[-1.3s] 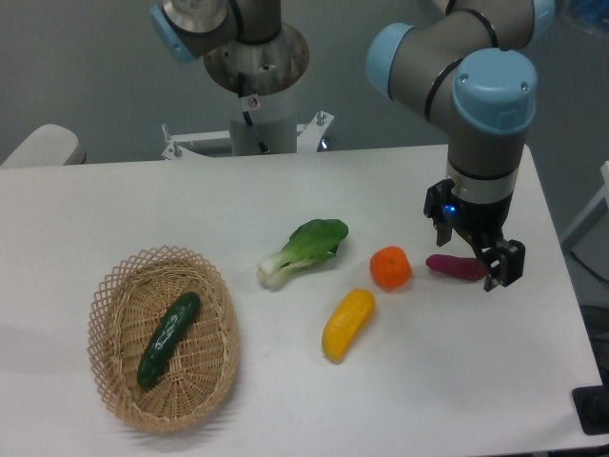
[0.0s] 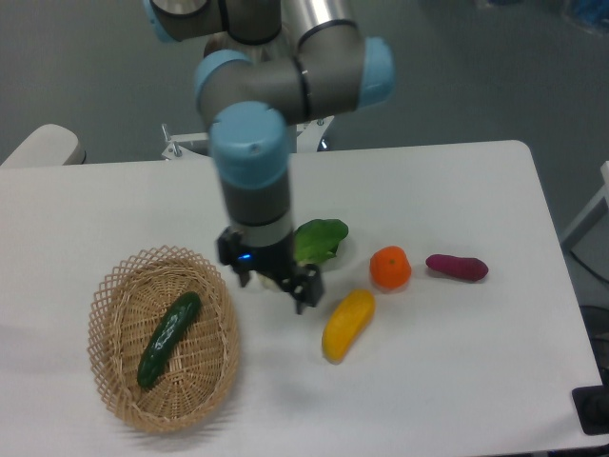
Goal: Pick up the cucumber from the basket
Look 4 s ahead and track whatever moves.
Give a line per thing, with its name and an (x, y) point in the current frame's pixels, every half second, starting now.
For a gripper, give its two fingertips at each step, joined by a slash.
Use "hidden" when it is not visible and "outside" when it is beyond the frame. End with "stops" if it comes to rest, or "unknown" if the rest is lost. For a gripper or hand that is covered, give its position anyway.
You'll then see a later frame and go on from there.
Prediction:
dark green cucumber: (167, 339) (167, 339) (167, 339) (167, 339) (166, 340) (160, 352) (202, 354) (310, 321) (396, 286)
gripper: (289, 308)/(237, 285) (233, 310)/(180, 298) (202, 326)/(153, 313) (188, 340)/(142, 324) (172, 339)/(160, 334) (165, 349)/(156, 345) (190, 358)/(181, 354) (323, 317)/(314, 312) (417, 281)/(409, 275)

